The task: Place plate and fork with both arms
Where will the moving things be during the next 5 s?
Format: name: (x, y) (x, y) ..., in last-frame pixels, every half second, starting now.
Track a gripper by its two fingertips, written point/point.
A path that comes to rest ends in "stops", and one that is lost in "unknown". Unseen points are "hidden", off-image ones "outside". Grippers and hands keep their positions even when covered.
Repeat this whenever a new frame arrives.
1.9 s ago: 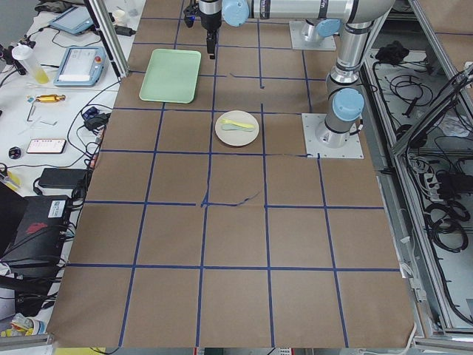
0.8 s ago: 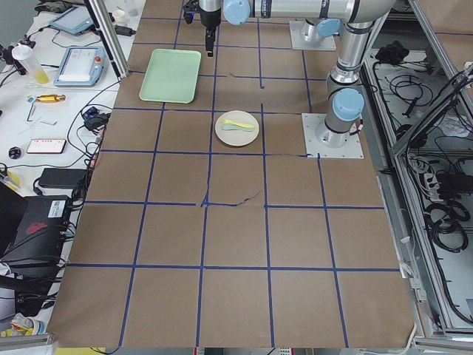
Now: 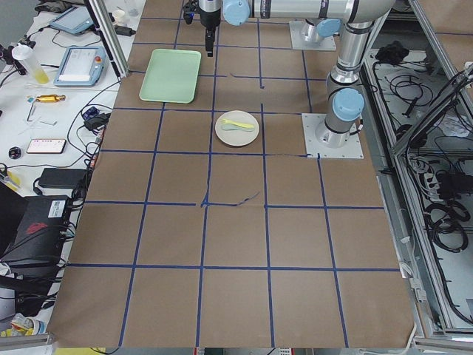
robot's left gripper: (210, 57)/(212, 42) (210, 57)/(212, 42) (210, 57)/(212, 42) (211, 60)/(213, 45) (207, 59)/(208, 44) (212, 64)/(213, 49) (214, 91)/(211, 75) (227, 126)/(223, 110) (239, 144)/(236, 128) (245, 151)/(243, 134) (245, 154)/(243, 140)
robot's right gripper: (225, 6)/outside (226, 6)/outside (226, 7)/outside (228, 8)/outside (229, 10)/outside (228, 13)/(226, 2) (227, 15)/(225, 4) (227, 17)/(225, 6) (227, 20)/(226, 9) stops

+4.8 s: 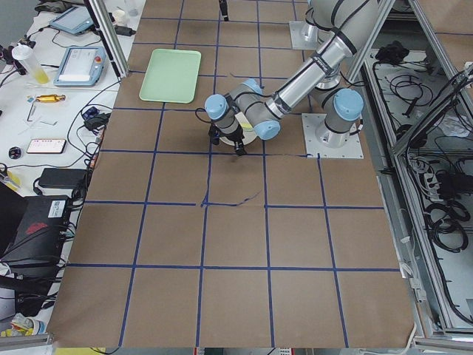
round cream plate: (237, 128) (237, 128) (236, 127) (223, 118) (211, 108) (197, 97) (175, 72) stops
yellow plastic fork: (238, 124) (238, 124) (237, 123) (224, 113) (212, 104) (200, 95) hidden hidden hidden hidden hidden
pale green spoon: (237, 128) (237, 128) (236, 127) (224, 118) (211, 108) (200, 100) hidden hidden hidden hidden hidden
robot's left gripper: (245, 154)/(243, 139) (245, 151)/(244, 145) (242, 148)/(242, 147) (232, 142)/(232, 141) (227, 134)/(227, 133) (203, 113)/(203, 112) (181, 89)/(181, 89) (174, 82)/(174, 81) (176, 85)/(176, 84) (181, 85)/(181, 85) (180, 85)/(177, 73)

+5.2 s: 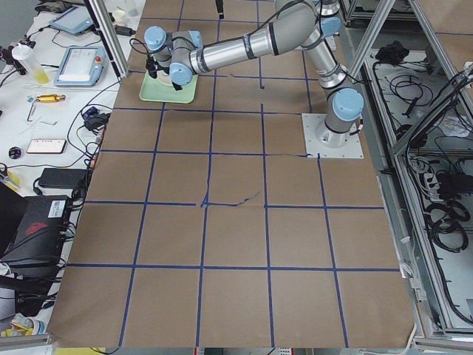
robot's left gripper: (181, 89)/(177, 74) (196, 104)/(194, 88) (205, 112)/(205, 97) (209, 112)/(209, 97) (210, 114)/(210, 100) (209, 117)/(209, 102) stops
robot's right gripper: (222, 19)/(221, 8) (203, 29)/(204, 20) (188, 44)/(189, 37) (177, 52)/(179, 47) (176, 60)/(177, 56) (177, 67)/(178, 63) (178, 71)/(179, 66) stops

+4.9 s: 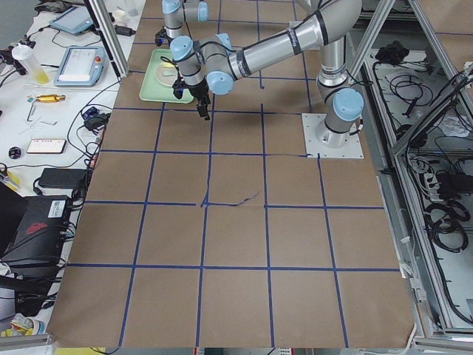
yellow plastic fork: (175, 67) (172, 57) (172, 53) (172, 50) (174, 52) (175, 55) (175, 58) stops
robot's left gripper: (208, 120)/(209, 105) (209, 121)/(209, 106) (209, 120)/(209, 105) (210, 122)/(211, 107) (210, 123)/(210, 109) (210, 124)/(211, 109) (209, 124)/(210, 110) (208, 121)/(209, 106) (210, 107)/(208, 93) (214, 92)/(212, 77) (211, 83)/(210, 68)
robot's right gripper: (180, 70)/(180, 69) (177, 63)/(177, 62) (173, 47)/(173, 46) (176, 53)/(177, 53) (178, 57)/(178, 56) (177, 57)/(178, 56) (178, 56)/(180, 53) (183, 43)/(185, 36) (197, 20)/(199, 10) (214, 5)/outside outside

